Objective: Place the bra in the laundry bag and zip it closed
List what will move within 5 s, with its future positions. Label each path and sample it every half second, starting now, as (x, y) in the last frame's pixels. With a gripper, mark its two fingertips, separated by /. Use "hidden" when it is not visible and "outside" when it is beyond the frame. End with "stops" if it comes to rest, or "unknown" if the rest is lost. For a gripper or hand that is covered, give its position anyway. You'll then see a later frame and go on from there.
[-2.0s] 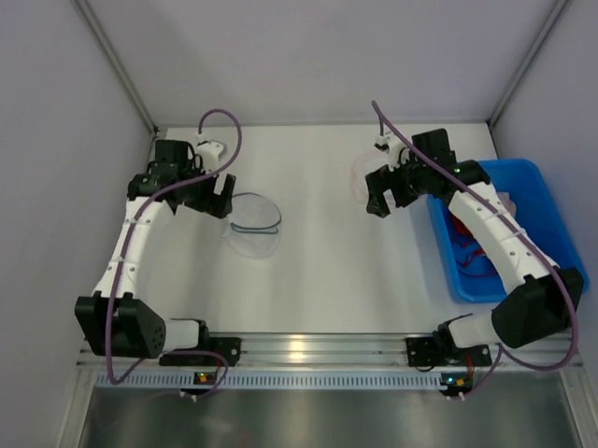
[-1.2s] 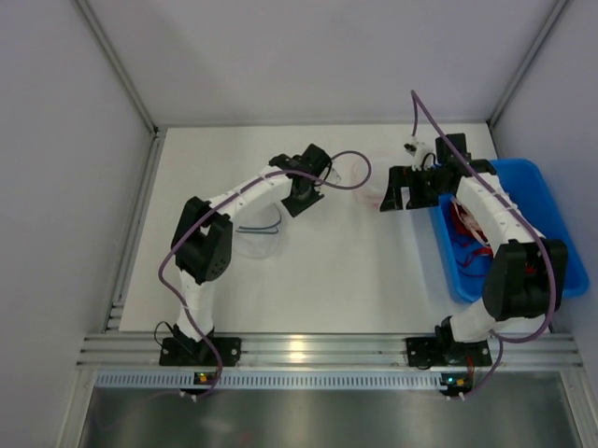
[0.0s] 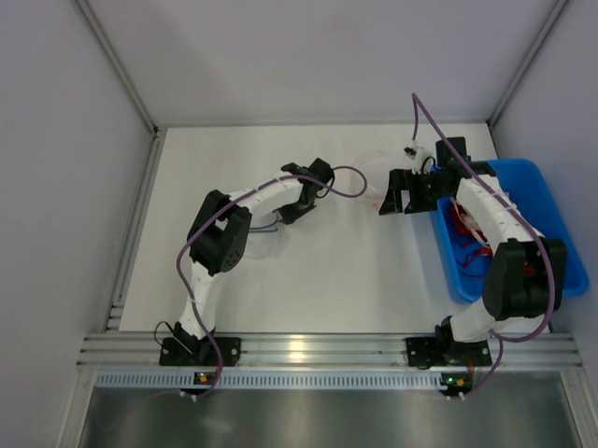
white mesh laundry bag with grey zipper: (252, 224) (257, 223) (273, 223) (276, 232) (262, 233) (261, 233) (249, 223) (230, 204) stops
robot's left gripper: (275, 212)/(280, 220) (277, 213)/(277, 213) (287, 178)/(287, 178) (241, 187)/(241, 187) (213, 185)/(230, 185) (283, 229)/(288, 231) (261, 224)/(283, 229) (236, 181)/(263, 184) (249, 159)/(276, 172) (264, 177)/(287, 191) (271, 184)/(293, 196)
robot's right gripper: (381, 213)/(405, 212) (381, 213)/(405, 212) (373, 202)/(395, 204) (349, 198)/(369, 201) (341, 212)/(360, 213) (344, 217)/(363, 216) (347, 217)/(367, 216) (349, 205)/(370, 202) (423, 181)/(450, 180) (504, 208)/(532, 198) (499, 216)/(507, 205)

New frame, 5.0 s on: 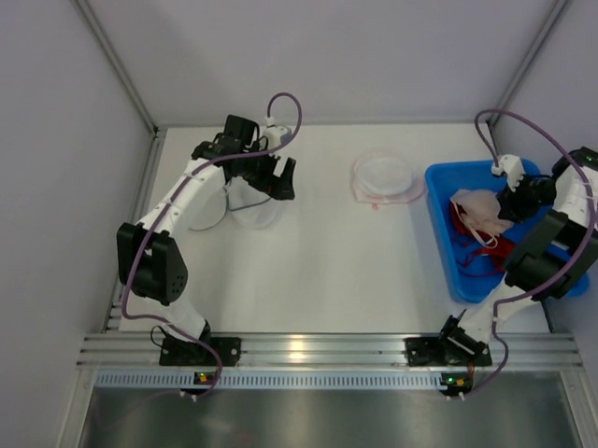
pale pink bra: (483, 213) (483, 213) (483, 212) (490, 205) (476, 187) (441, 178) (334, 232) (296, 265) (286, 258) stops
robot's left gripper: (271, 184)/(293, 196) (275, 188)/(296, 199) (273, 190)/(295, 198) (271, 190)/(292, 197) (249, 178)/(274, 183) (236, 178)/(263, 182) (226, 184)/(253, 188) (215, 200)/(239, 197) (209, 204)/(230, 199) (226, 207)/(243, 209) (226, 208)/(243, 215)
robot's right gripper: (498, 217)/(505, 205) (485, 223)/(488, 212) (482, 216)/(484, 210) (495, 188)/(495, 188) (512, 148)/(512, 147) (467, 120)/(467, 119) (341, 204)/(341, 203) (279, 232)/(279, 231) (286, 211)/(288, 205) (297, 260)/(297, 258) (307, 265)/(308, 264)

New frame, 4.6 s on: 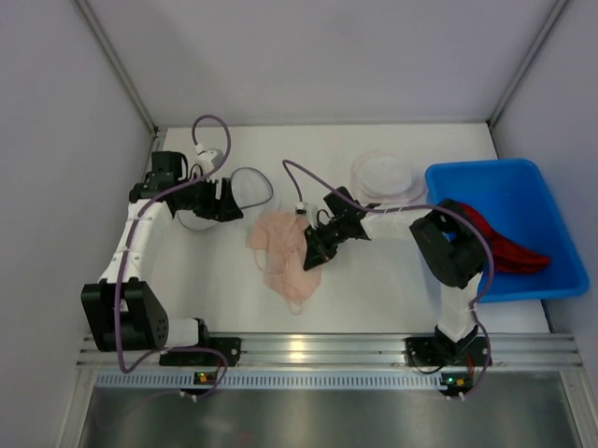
pale pink bra: (286, 257) (289, 257) (291, 257) (293, 255) (294, 255) (294, 252) (294, 250) (300, 253) (304, 258) (302, 255) (300, 254)
robot's left gripper: (226, 210)/(243, 215) (228, 208)/(244, 215) (233, 208)/(247, 223) (289, 259)/(283, 283) (296, 271)/(287, 286) (294, 289)/(290, 294) (296, 282)/(296, 282) (309, 263)/(309, 263) (311, 248)/(311, 248) (312, 261)/(307, 274) (324, 279)/(316, 292)
robot's right gripper: (304, 268)/(304, 268) (299, 259)/(300, 259) (301, 278)/(301, 277) (302, 264)/(303, 263) (305, 276)/(307, 275) (304, 276)/(306, 275) (305, 276)/(306, 275) (311, 282)/(311, 281) (314, 288)/(315, 286) (315, 262)/(319, 260) (327, 265)/(329, 265)

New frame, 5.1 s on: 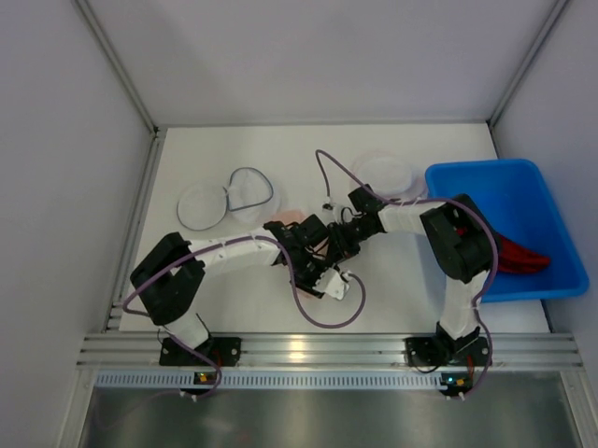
pale pink bra: (300, 254) (296, 252) (297, 256) (303, 255) (317, 228) (317, 228) (317, 229) (316, 236) (308, 225) (309, 230) (309, 236)
robot's left gripper: (322, 283)/(315, 293) (319, 288)/(319, 288) (325, 278)/(325, 278) (316, 256)/(316, 256) (312, 233)/(312, 240) (310, 160)/(316, 172) (320, 182)/(324, 190) (309, 196)/(309, 196) (304, 189)/(304, 189) (311, 219)/(311, 219) (321, 241)/(321, 241)
robot's right gripper: (324, 267)/(326, 266) (318, 267)/(319, 266) (316, 267)/(317, 267) (327, 270)/(333, 266) (342, 243)/(351, 239) (344, 214)/(354, 212) (351, 240)/(362, 239) (351, 248)/(362, 247) (339, 258)/(346, 258) (327, 240)/(334, 242) (324, 237)/(332, 242)

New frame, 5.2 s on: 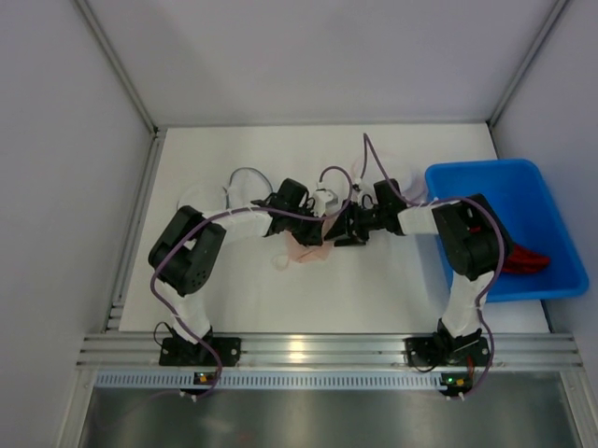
pale pink bra: (309, 237) (308, 246) (308, 248) (307, 250) (307, 251) (308, 249) (314, 238) (311, 232) (292, 171) (227, 143) (219, 146)
robot's left gripper: (322, 243)/(322, 243) (324, 248)/(324, 248) (325, 250)/(325, 250) (323, 250)/(323, 250) (316, 230)/(323, 253) (323, 239)/(330, 264) (321, 236)/(323, 245) (317, 241)/(317, 241) (285, 169)/(285, 169) (212, 142)/(212, 142) (213, 149)/(213, 149)
robot's right gripper: (325, 238)/(335, 243) (324, 231)/(332, 236) (326, 226)/(338, 228) (323, 236)/(323, 236) (328, 235)/(328, 236) (328, 231)/(328, 231) (330, 231)/(330, 232) (325, 203)/(334, 221) (330, 149)/(342, 160) (276, 172)/(288, 175) (269, 190)/(280, 191)

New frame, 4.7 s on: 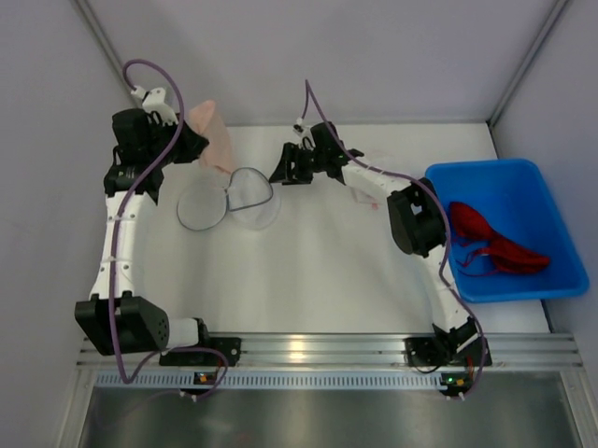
white mesh laundry bag with grey zipper: (230, 201) (233, 204) (240, 213) (247, 221) (242, 224) (238, 225) (251, 227) (250, 229) (274, 231) (281, 224) (282, 225)
pale pink bra: (211, 138) (226, 156) (241, 179) (256, 203) (258, 213) (260, 220) (272, 225) (272, 227) (291, 229) (298, 230) (298, 230)
robot's left gripper: (206, 141)/(206, 141) (218, 156)/(218, 156) (224, 158)/(224, 158) (255, 210)/(255, 210) (260, 228)/(260, 228) (245, 215)/(245, 215) (278, 225)/(278, 225) (265, 215)/(265, 215) (292, 241)/(292, 241) (270, 224)/(289, 224) (215, 235)/(236, 232)
robot's right gripper: (270, 182)/(282, 183) (264, 192)/(272, 193) (267, 202)/(267, 202) (276, 211)/(276, 211) (281, 210)/(281, 211) (280, 205)/(280, 206) (285, 212)/(285, 212) (290, 214)/(290, 214) (293, 217)/(293, 217) (301, 214)/(301, 214) (306, 217)/(306, 218)

